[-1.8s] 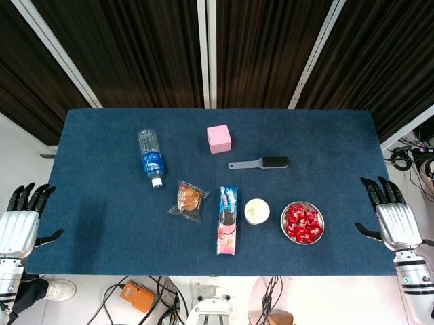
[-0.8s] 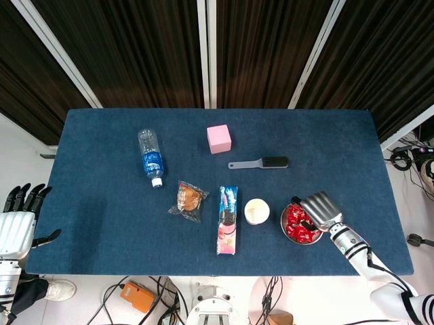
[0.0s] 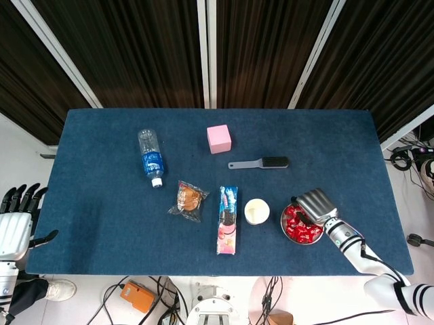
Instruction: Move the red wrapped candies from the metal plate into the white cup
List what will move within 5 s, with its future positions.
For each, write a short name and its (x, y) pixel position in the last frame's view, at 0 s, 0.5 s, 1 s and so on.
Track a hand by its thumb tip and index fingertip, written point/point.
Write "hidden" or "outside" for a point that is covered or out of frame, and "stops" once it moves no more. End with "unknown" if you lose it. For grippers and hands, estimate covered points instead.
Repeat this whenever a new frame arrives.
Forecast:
red wrapped candy: (296, 209) (271, 208) (259, 212) stops
red wrapped candy: (300, 216) hidden hidden (300, 216) (300, 216) (300, 218) (294, 214) (275, 208) (256, 214) (253, 216) (253, 216)
right robot hand: (297, 213)/(293, 202) (273, 210)/(269, 201) (267, 215)/(256, 197) (294, 227)/(280, 201) (308, 231)/(297, 208) (304, 228)/(296, 210) (297, 220)/(291, 207) (276, 213)/(272, 203) (266, 214)/(255, 195) (288, 223)/(278, 203) (297, 228)/(288, 208)

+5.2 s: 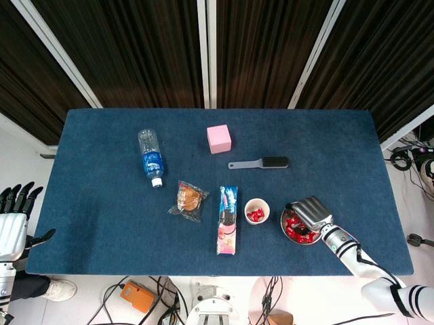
red wrapped candy: (292, 221) (292, 217) (269, 211) (254, 211) stops
red wrapped candy: (290, 231) (290, 231) (290, 231) (290, 231) (290, 231) (290, 231) (290, 231) (291, 229) (285, 209) (265, 210) (258, 211)
right robot hand: (295, 229)/(287, 208) (292, 222)/(288, 209) (269, 215)/(266, 205) (258, 213)/(250, 202) (283, 217)/(274, 198) (297, 234)/(287, 214) (295, 237)/(286, 221) (292, 235)/(287, 222) (284, 215)/(280, 202) (266, 215)/(258, 200) (281, 221)/(271, 203)

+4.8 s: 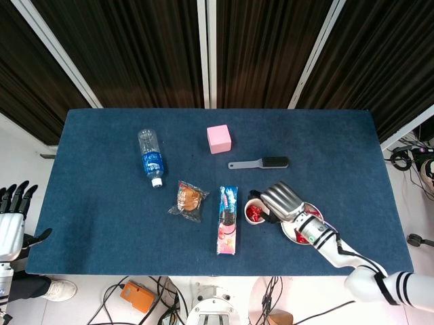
red wrapped candy: (302, 230) (302, 230) (302, 230) (303, 227) (277, 215) (261, 209) (256, 210) stops
red wrapped candy: (302, 211) (302, 211) (302, 211) (302, 211) hidden (302, 211) (302, 211) (302, 211) (302, 212) (301, 212) (290, 207)
right robot hand: (261, 214)/(249, 198) (308, 231)/(299, 211) (307, 235)/(295, 216) (304, 232)/(298, 218) (278, 220)/(273, 208) (263, 215)/(256, 202) (289, 216)/(281, 199) (307, 216)/(298, 199) (305, 217)/(296, 201) (302, 217)/(298, 205) (288, 212)/(287, 203)

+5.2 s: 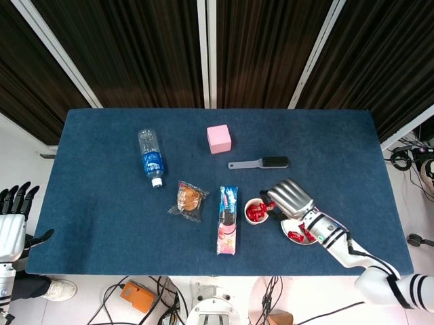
red wrapped candy: (267, 207) (259, 211) stops
red wrapped candy: hidden hidden (292, 210) (292, 210) (292, 211) (293, 211) (278, 205) (256, 211) stops
right robot hand: (268, 212)/(265, 202) (265, 213)/(258, 202) (287, 213)/(280, 200) (298, 215)/(289, 200) (296, 215)/(288, 202) (295, 215)/(290, 204) (279, 210)/(275, 198) (262, 215)/(253, 200) (297, 221)/(285, 197) (310, 227)/(300, 205) (310, 231)/(304, 211)

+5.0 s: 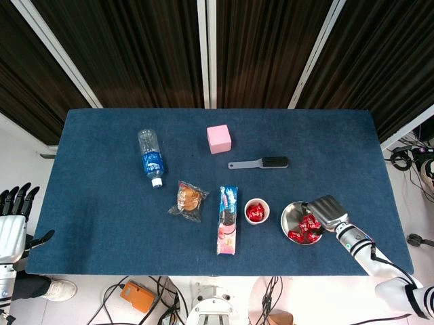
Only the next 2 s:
red wrapped candy: (310, 219) (310, 221) (301, 208) (272, 208) (260, 209)
right robot hand: (311, 231)/(304, 211) (307, 226)/(305, 214) (296, 211)/(296, 202) (269, 213)/(265, 203) (259, 212)/(251, 198)

